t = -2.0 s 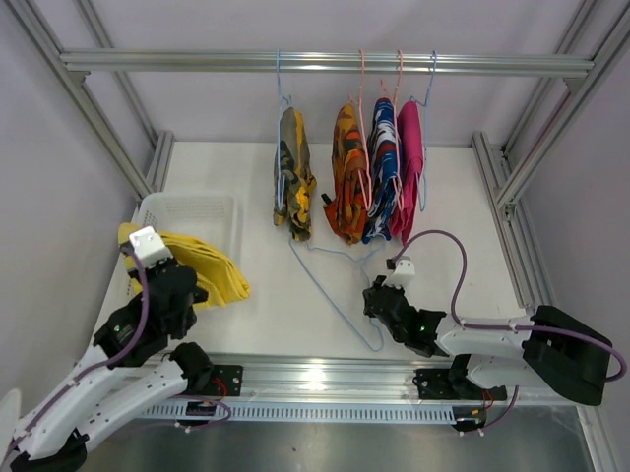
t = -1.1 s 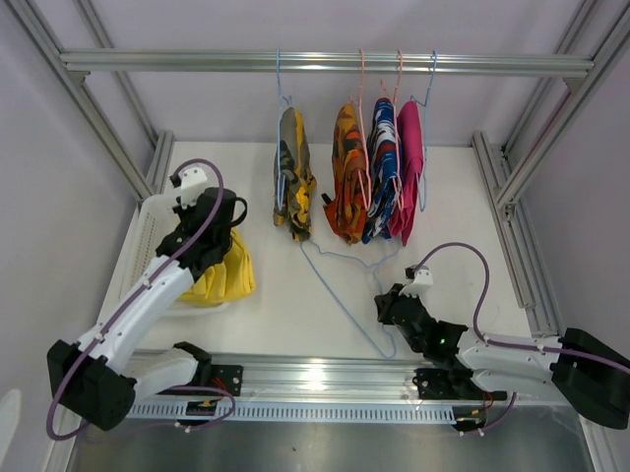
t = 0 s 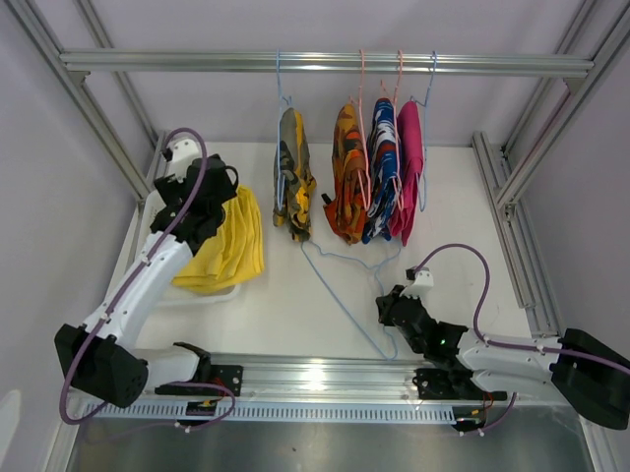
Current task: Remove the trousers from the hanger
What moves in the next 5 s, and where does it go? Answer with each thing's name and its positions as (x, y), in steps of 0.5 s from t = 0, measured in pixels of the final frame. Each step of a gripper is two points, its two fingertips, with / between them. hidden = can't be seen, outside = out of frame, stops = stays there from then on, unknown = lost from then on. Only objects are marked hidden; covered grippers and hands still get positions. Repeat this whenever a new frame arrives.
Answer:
light blue wire hanger: (357, 290) (362, 291) (360, 295) (356, 287) (356, 270) (378, 246) (450, 203) (522, 161) (516, 183) (497, 195) (483, 190)
left gripper: (156, 181)/(183, 177) (185, 206)/(214, 195) (224, 174)/(247, 207) (229, 172)/(250, 212) (225, 180)/(248, 212) (223, 185)/(246, 211) stops
right gripper: (377, 299)/(382, 302) (381, 298)/(386, 301) (375, 297)/(380, 300) (361, 292)/(367, 294) (368, 278)/(374, 279) (393, 255)/(399, 255) (460, 211)/(468, 212) (527, 167)/(536, 169) (517, 184)/(525, 185) (497, 199)/(504, 200) (472, 187)/(478, 186)

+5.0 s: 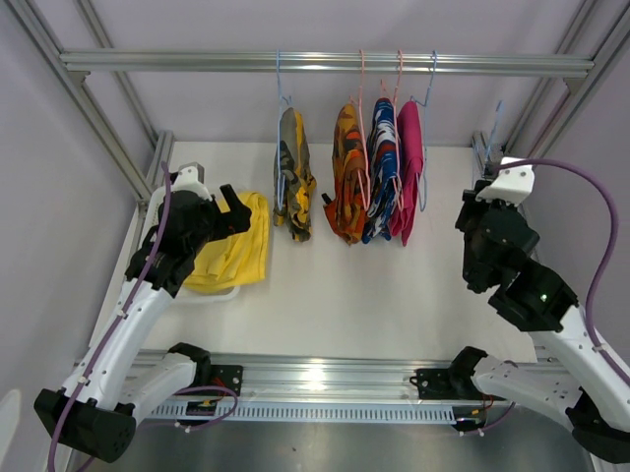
light blue wire hanger: (484, 192) (463, 164) (465, 149) (459, 128) (466, 132) (469, 136) (471, 130) (471, 130) (470, 130) (470, 130) (479, 115)
right gripper: (474, 188)/(479, 187) (454, 176)/(460, 175) (456, 153)/(462, 152) (452, 136)/(458, 135) (457, 140)/(463, 139) (461, 140)/(467, 139) (464, 132)/(469, 131) (463, 133)/(469, 132) (463, 135)/(469, 133) (463, 137)/(469, 135) (471, 122)/(477, 120)

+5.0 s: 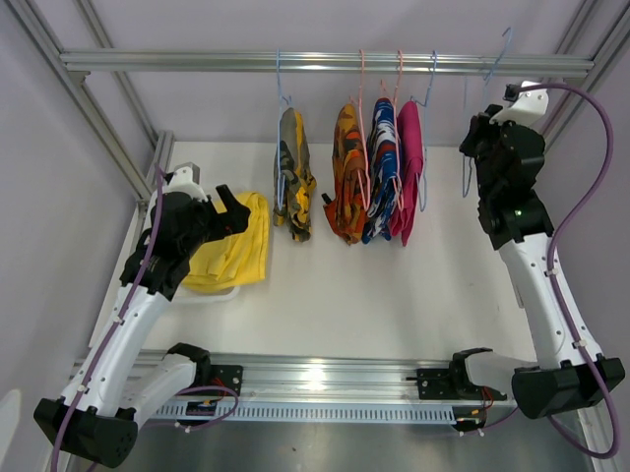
light blue wire hanger: (479, 114) (482, 106) (477, 110) (485, 109) (478, 111) (470, 112) (472, 118) (480, 125) stops
right gripper: (471, 121)/(477, 119) (459, 119)/(465, 116) (456, 126)/(462, 123) (463, 127)/(468, 124) (458, 127)/(463, 127) (452, 127)/(455, 132) (453, 132)/(460, 140) (457, 136)/(476, 154) (473, 130)/(494, 158) (454, 143)/(476, 157) (382, 125)/(407, 135)

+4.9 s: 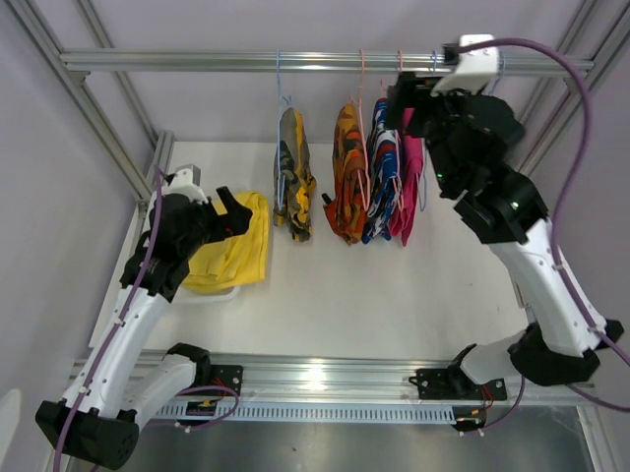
green and yellow camouflage trousers: (294, 175) (294, 175) (294, 175) (294, 175) (294, 174) (292, 169) (285, 172) (282, 188) (288, 196) (296, 199) (301, 217)
light blue wire hanger: (282, 136) (282, 136) (282, 136) (282, 136) (282, 135) (282, 134) (279, 132) (275, 126) (276, 134) (278, 148) (295, 169)
left gripper: (220, 188)/(251, 212) (221, 188)/(252, 213) (222, 188)/(252, 213) (222, 188)/(252, 213) (222, 188)/(252, 213) (222, 188)/(252, 213) (222, 189)/(252, 213) (222, 189)/(252, 213) (222, 189)/(252, 213) (222, 189)/(252, 213) (236, 213)/(266, 231)
right gripper: (390, 122)/(414, 133) (326, 144)/(353, 150) (294, 138)/(329, 154) (273, 141)/(309, 159) (265, 149)/(289, 163) (265, 149)/(273, 155) (265, 147)/(270, 151) (266, 135)/(270, 139) (270, 139)/(274, 143) (274, 151)/(279, 155) (293, 177)/(298, 179)

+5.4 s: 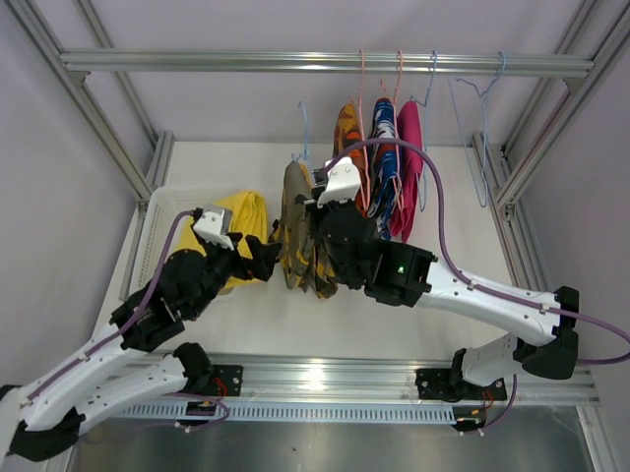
green and yellow camouflage trousers: (305, 234) (308, 234) (308, 234) (308, 236) (310, 237) (312, 238) (305, 240) (285, 245) (276, 236) (283, 255) (293, 274)
light blue wire hanger: (310, 188) (311, 188) (310, 188) (315, 193) (320, 198) (325, 204) (327, 210) (317, 217) (311, 219) (314, 235) (318, 246)
left gripper: (250, 237)/(279, 248) (280, 243)/(297, 268) (305, 246)/(316, 276) (300, 240)/(316, 266) (304, 237)/(320, 257) (309, 236)/(319, 246) (297, 234)/(303, 238) (277, 231)/(283, 236) (269, 229)/(275, 234) (260, 219)/(267, 223) (261, 226)/(277, 233)
right gripper: (310, 202)/(315, 202) (310, 202)/(315, 202) (309, 203)/(314, 203) (317, 205)/(322, 205) (324, 209)/(329, 209) (331, 215)/(336, 215) (336, 220)/(342, 220) (334, 228)/(340, 228) (334, 235)/(340, 235) (335, 245)/(341, 245) (336, 252)/(342, 251)

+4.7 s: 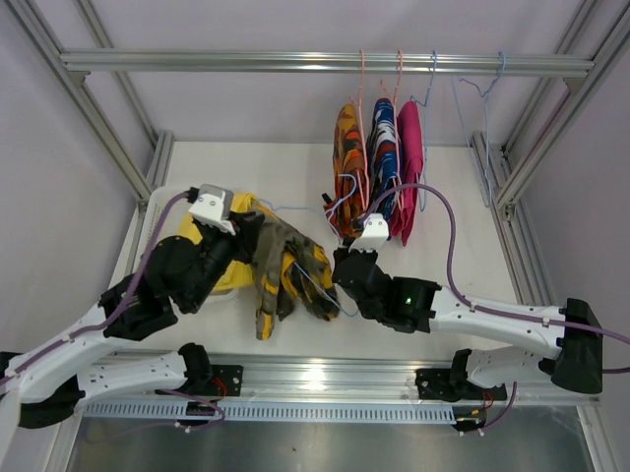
green and yellow camouflage trousers: (289, 268) (295, 279) (306, 266) (317, 252) (315, 252) (316, 252) (317, 252) (320, 254) (322, 255) stops
light blue wire hanger: (317, 244) (318, 248) (326, 230) (336, 211) (336, 211) (338, 209) (339, 209) (342, 210) (343, 212) (343, 216) (345, 218)
left gripper: (256, 213)/(264, 217) (265, 234)/(287, 244) (286, 259)/(306, 269) (293, 277)/(316, 286) (265, 275)/(316, 293) (272, 277)/(321, 288) (277, 280)/(326, 285) (285, 280)/(333, 279) (282, 273)/(333, 271) (282, 264)/(334, 263) (280, 256)/(334, 258)
right gripper: (336, 251)/(342, 250) (337, 253)/(342, 253) (335, 238)/(341, 238) (334, 222)/(340, 221) (334, 221)/(340, 220) (337, 219)/(343, 218) (339, 219)/(345, 218) (343, 219)/(349, 218) (346, 221)/(352, 220) (346, 224)/(352, 223) (348, 226)/(353, 225)

